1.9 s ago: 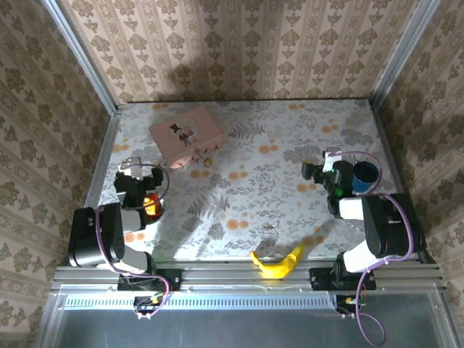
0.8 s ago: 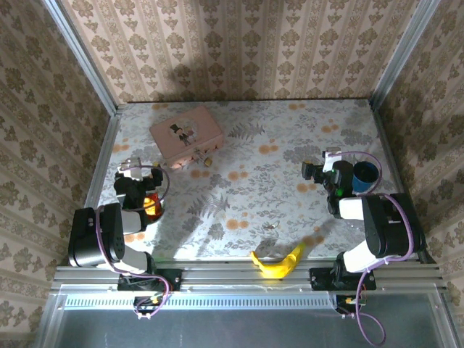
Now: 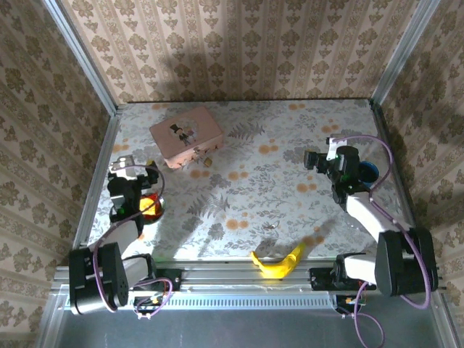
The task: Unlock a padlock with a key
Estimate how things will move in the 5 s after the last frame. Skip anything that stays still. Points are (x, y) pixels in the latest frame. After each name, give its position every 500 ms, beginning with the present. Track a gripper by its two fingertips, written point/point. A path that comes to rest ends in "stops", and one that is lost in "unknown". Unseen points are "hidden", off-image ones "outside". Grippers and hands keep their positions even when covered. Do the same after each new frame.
small silver key: (273, 225) (273, 225) (273, 225) hidden hidden hidden hidden hidden hidden hidden (252, 174)
robot's left gripper: (122, 164)/(148, 159) (133, 165)/(159, 159) (150, 173)/(175, 167) (150, 171)/(175, 165) (149, 171)/(174, 164) (148, 172)/(173, 165) (148, 172)/(174, 164) (154, 165)/(179, 159) (171, 165)/(192, 162) (216, 172)/(227, 174) (240, 168)/(247, 171)
robot's right gripper: (312, 149)/(338, 149) (297, 175)/(321, 174) (289, 213)/(302, 213) (276, 228)/(288, 225) (268, 227)/(276, 223) (269, 227)/(275, 224) (272, 224)/(272, 224) (271, 218)/(272, 218) (269, 197)/(270, 197) (262, 178)/(263, 178) (258, 172)/(258, 172)

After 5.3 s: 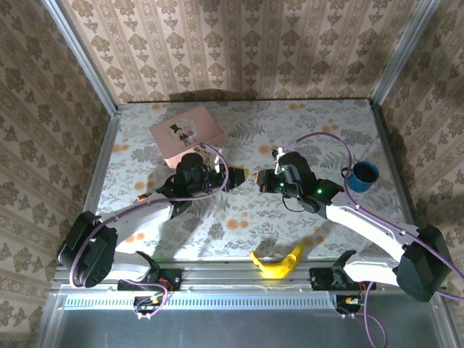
small silver key: (252, 174) (253, 173) (253, 173) (246, 181) (241, 188) (241, 186) (240, 182) (240, 183) (240, 183) (239, 183) (246, 181)
robot's left gripper: (245, 168)/(249, 169) (250, 169)/(251, 170) (251, 170)/(252, 170) (235, 168)/(236, 168) (240, 184)/(240, 184) (240, 183)/(240, 183) (239, 178)/(239, 179) (239, 180)/(239, 180) (239, 180)/(239, 181) (239, 180)/(239, 180) (225, 155)/(237, 168)
robot's right gripper: (259, 174)/(259, 174) (257, 173)/(258, 173) (258, 173)/(259, 173) (262, 171)/(273, 169) (256, 178)/(262, 172) (243, 186)/(245, 182) (241, 185)/(242, 182) (241, 185)/(243, 180) (240, 184)/(241, 181) (241, 183)/(241, 183) (249, 178)/(249, 178)

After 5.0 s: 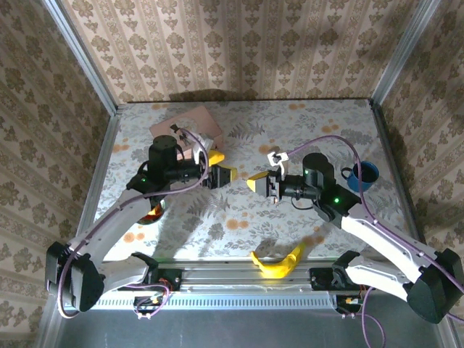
small silver key: (246, 181) (258, 181) (262, 182) (262, 182) (260, 180) (260, 180) (260, 180) (260, 180) (261, 184) (262, 189) (263, 194)
pink tin box: (187, 136) (187, 136) (187, 136) (187, 136) (187, 136) (187, 136) (187, 136) (187, 136) (191, 141) (195, 146) (199, 152)
robot's left gripper: (226, 155)/(237, 169) (208, 151)/(231, 152) (193, 161)/(216, 154) (192, 158)/(211, 150) (190, 160)/(206, 154) (189, 163)/(205, 157) (194, 163)/(207, 159) (197, 162)/(205, 158) (199, 162)/(205, 160) (201, 163)/(208, 160) (223, 178)/(228, 175)
robot's right gripper: (248, 179)/(249, 178) (262, 180)/(263, 179) (266, 180)/(267, 180) (265, 180)/(266, 180) (263, 179)/(264, 179) (263, 178)/(263, 178) (263, 178)/(263, 178) (263, 178)/(263, 178) (263, 178)/(263, 178) (262, 179)/(263, 179) (265, 192)/(266, 192)

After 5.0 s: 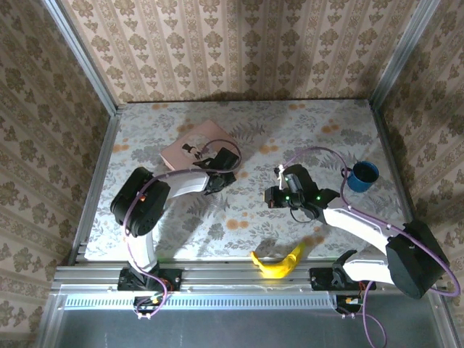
small silver key: (263, 194) (255, 205) (248, 203) (243, 200) (241, 198) (240, 196) (239, 194) stops
pink tin box: (199, 152) (205, 156) (207, 157) stops
robot's left gripper: (223, 178)/(229, 175) (231, 186)/(236, 182) (233, 186)/(238, 182) (234, 185)/(239, 181) (236, 184)/(241, 180) stops
robot's right gripper: (265, 193)/(266, 193) (256, 204)/(256, 204) (251, 200)/(252, 200) (245, 196)/(245, 196) (242, 193)/(243, 193) (243, 191)/(244, 191) stops

